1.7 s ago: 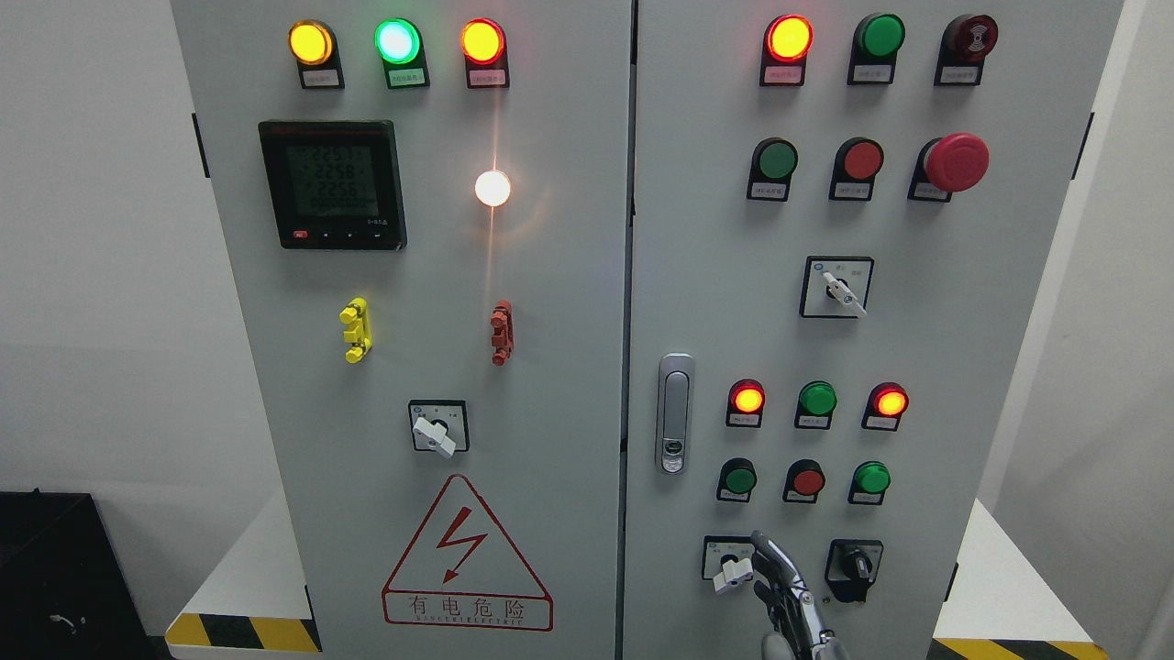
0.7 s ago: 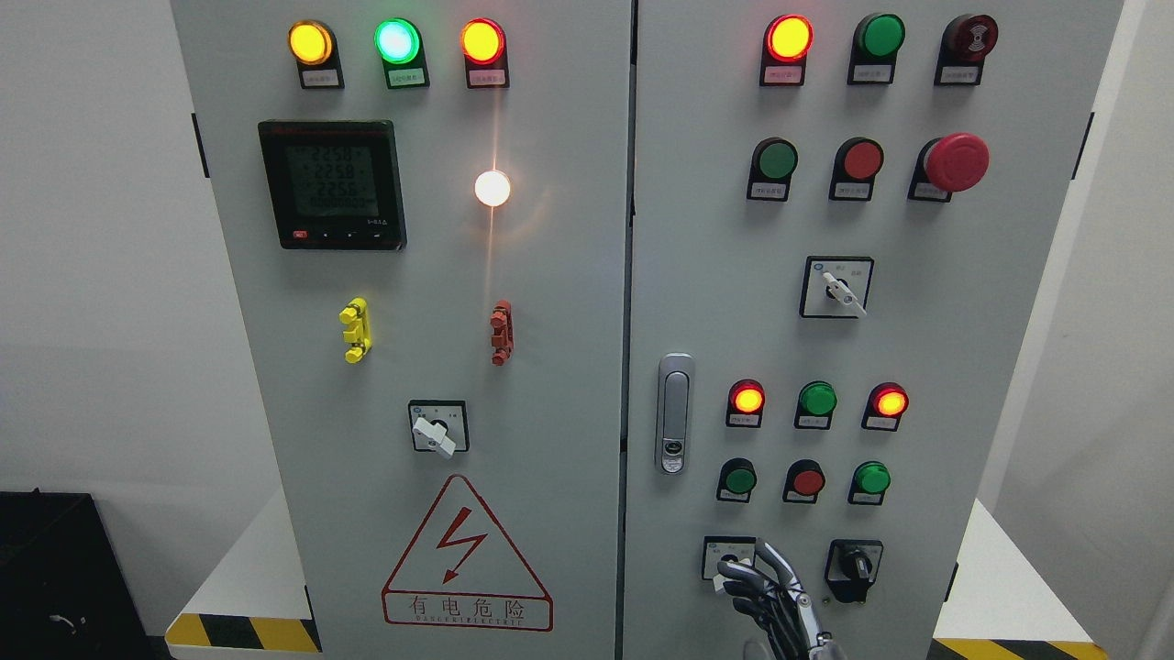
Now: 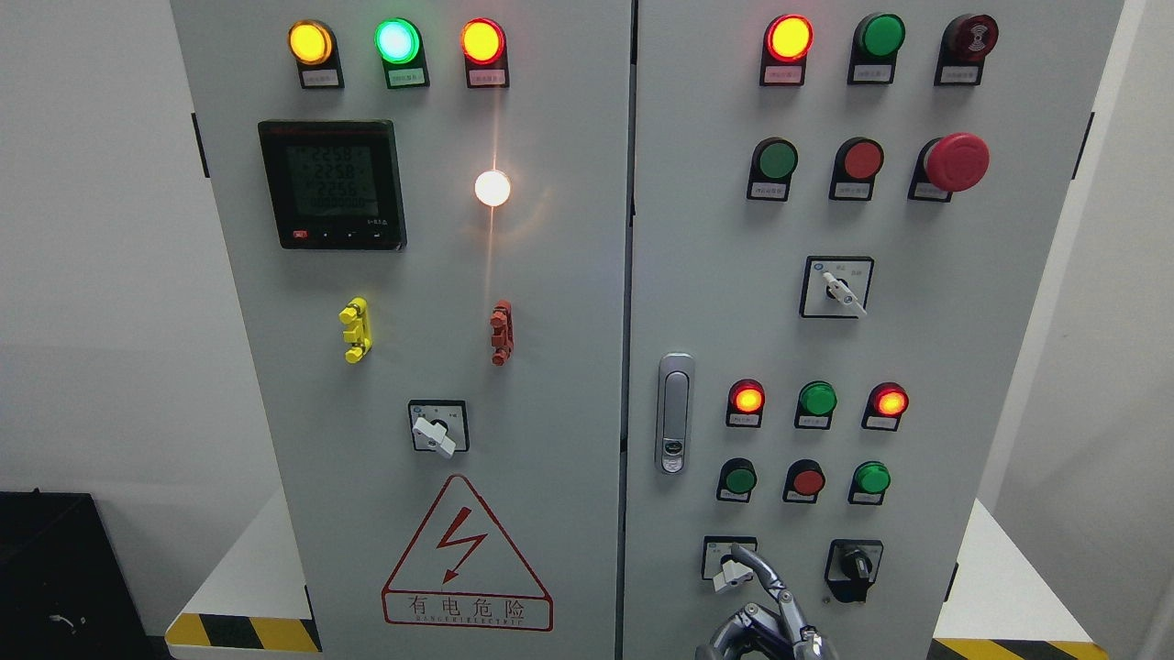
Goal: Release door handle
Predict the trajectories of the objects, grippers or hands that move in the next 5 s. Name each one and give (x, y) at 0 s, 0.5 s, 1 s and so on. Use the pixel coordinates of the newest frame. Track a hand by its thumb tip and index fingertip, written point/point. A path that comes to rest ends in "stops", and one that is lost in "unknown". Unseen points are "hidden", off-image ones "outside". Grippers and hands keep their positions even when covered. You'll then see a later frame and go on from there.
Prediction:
grey five-fingered robot hand: (703, 651)/(734, 548) (687, 640)/(725, 533) (670, 629)/(717, 518) (662, 612)/(710, 501) (658, 590)/(705, 483) (655, 568)/(699, 466) (648, 557)/(685, 457) (645, 552)/(676, 453) stops

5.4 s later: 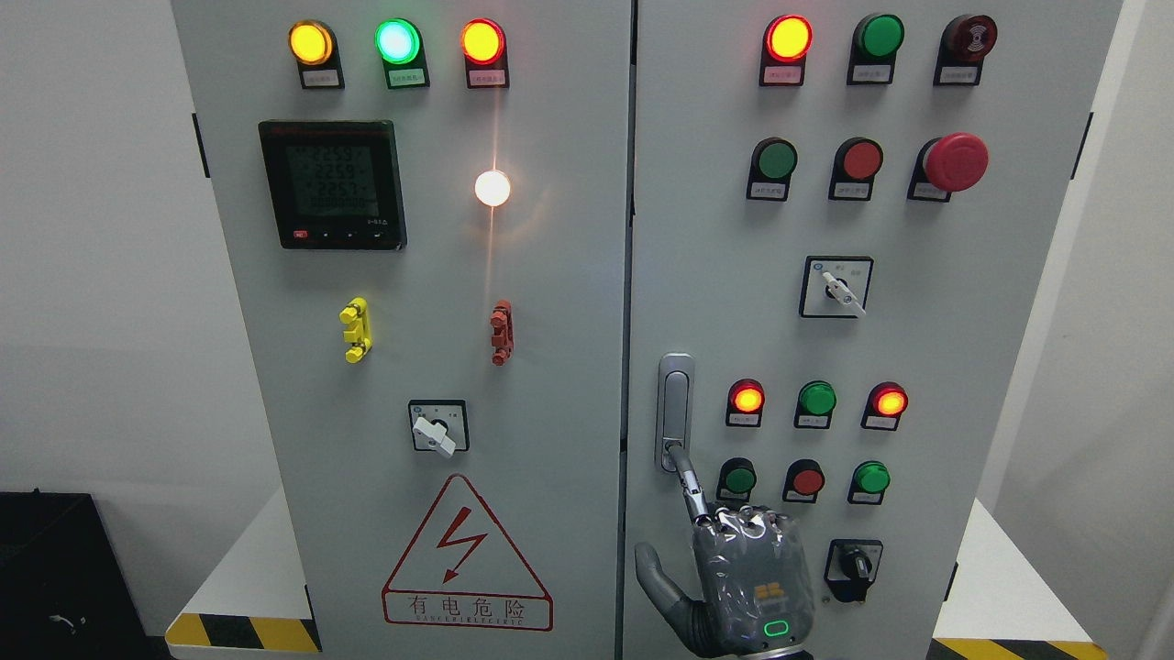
robot's right hand: (689, 554) (688, 557) (688, 558) (689, 559) (689, 562) (689, 570) (689, 574) (689, 572) (690, 580) (692, 575) (695, 562)

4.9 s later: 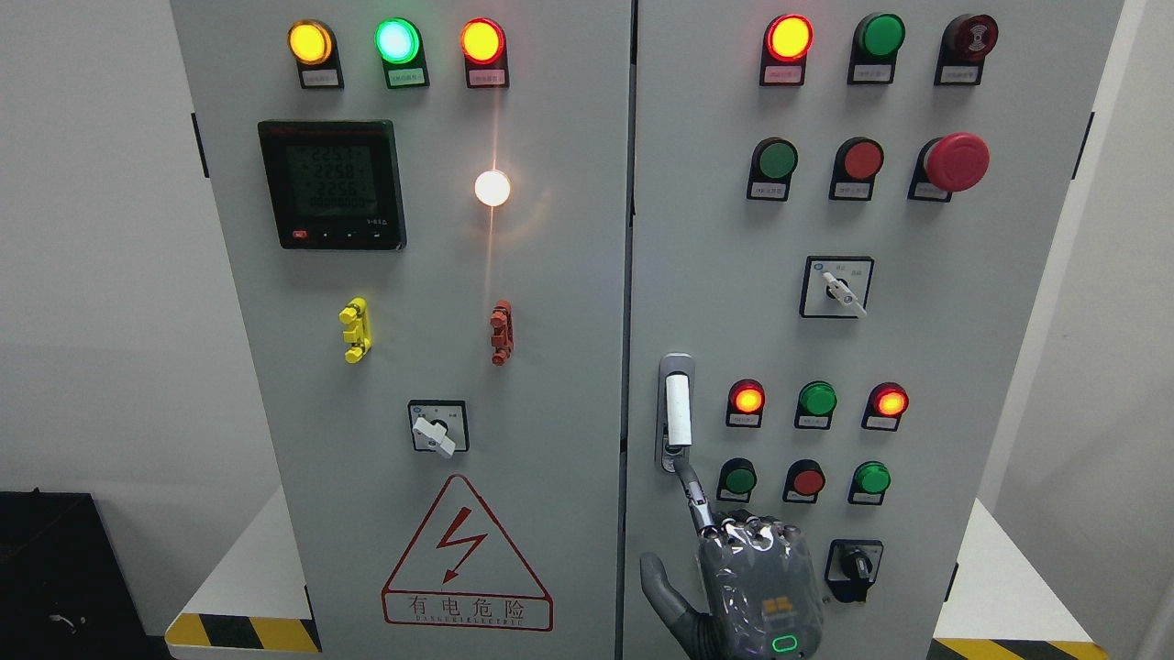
grey five-fingered robot hand: (649, 556)/(679, 460) (649, 552)/(681, 486) (655, 541)/(682, 486) (642, 539)/(679, 514) (635, 527)/(680, 517) (631, 504)/(682, 506) (627, 482)/(685, 496) (624, 454)/(685, 475) (625, 443)/(684, 466) (628, 442)/(686, 466) (635, 441)/(690, 466)

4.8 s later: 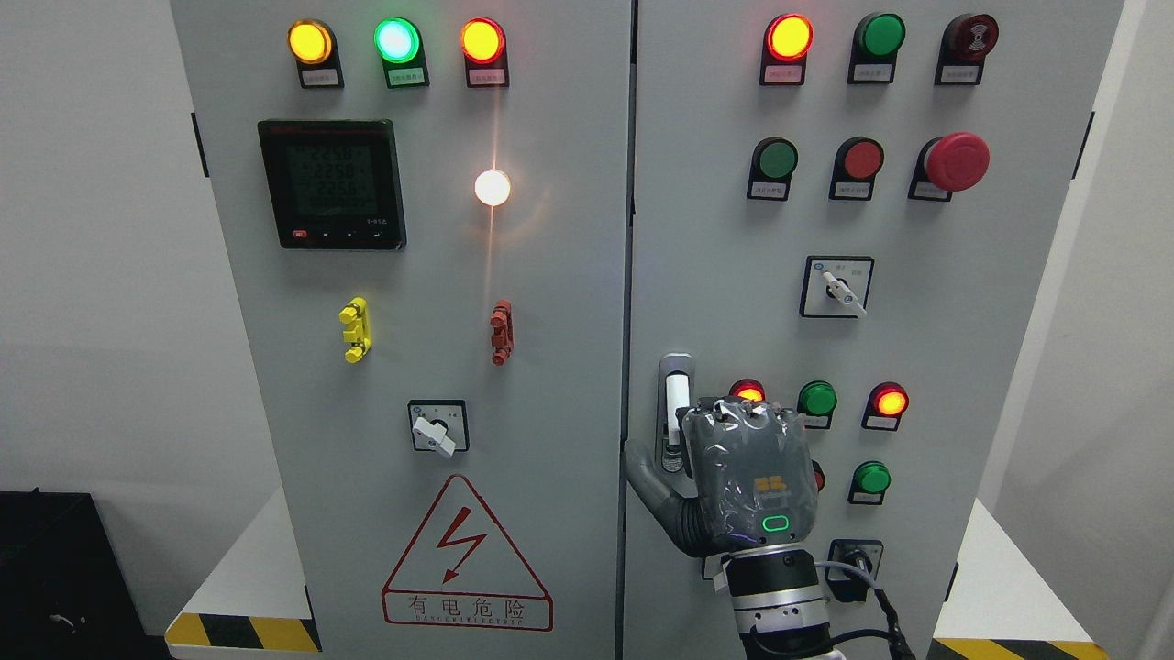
grey five-fingered robot hand: (631, 442)/(688, 466) (640, 439)/(694, 466) (647, 438)/(698, 466) (649, 438)/(700, 466) (653, 437)/(704, 466) (658, 436)/(711, 467) (662, 436)/(715, 468) (666, 436)/(717, 469) (667, 437)/(719, 472) (671, 439)/(722, 478) (675, 439)/(723, 480)

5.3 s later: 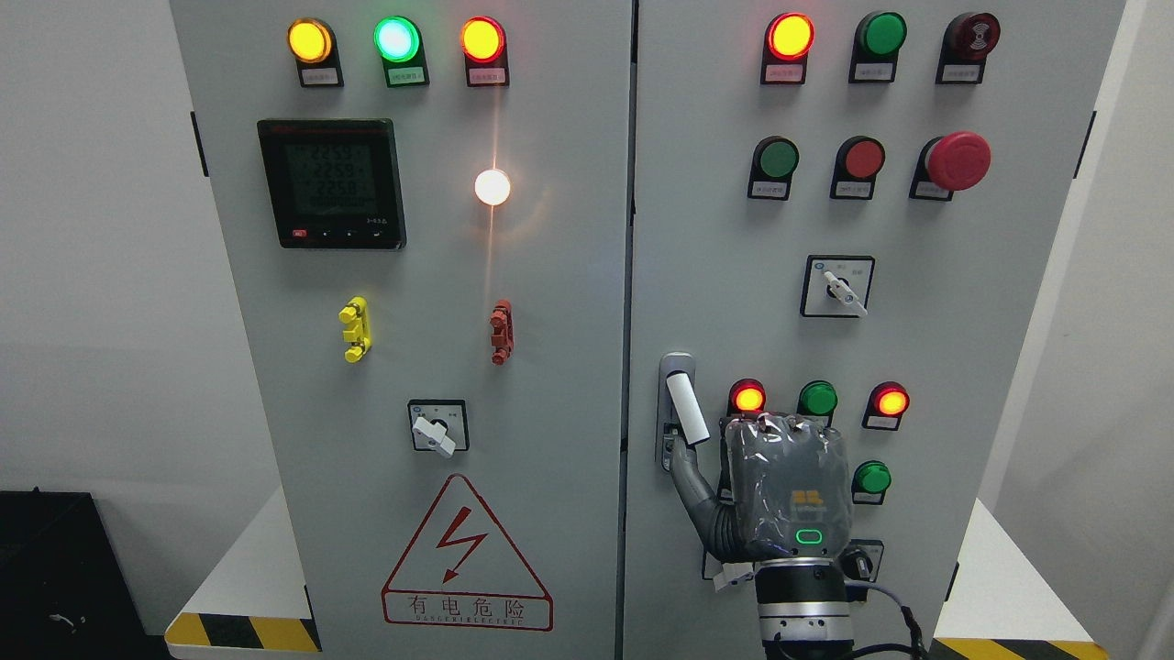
grey five-fingered robot hand: (677, 438)/(725, 480) (686, 436)/(733, 478) (695, 433)/(741, 475) (699, 430)/(745, 473) (701, 429)/(746, 473) (702, 426)/(748, 470) (704, 423)/(750, 467) (704, 422)/(750, 466) (706, 420)/(753, 465) stops

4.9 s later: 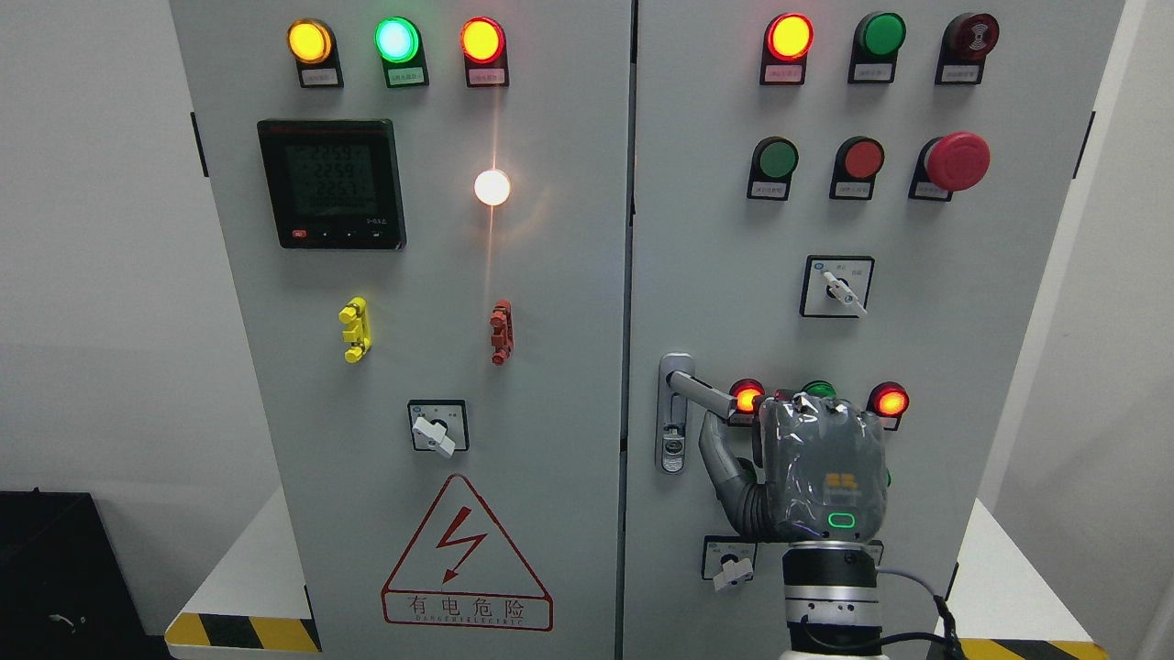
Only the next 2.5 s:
grey five-fingered robot hand: (710, 412)/(758, 458) (712, 409)/(759, 455) (715, 432)/(762, 479) (701, 499)/(747, 525) (735, 547)/(762, 516) (812, 535)/(845, 442)

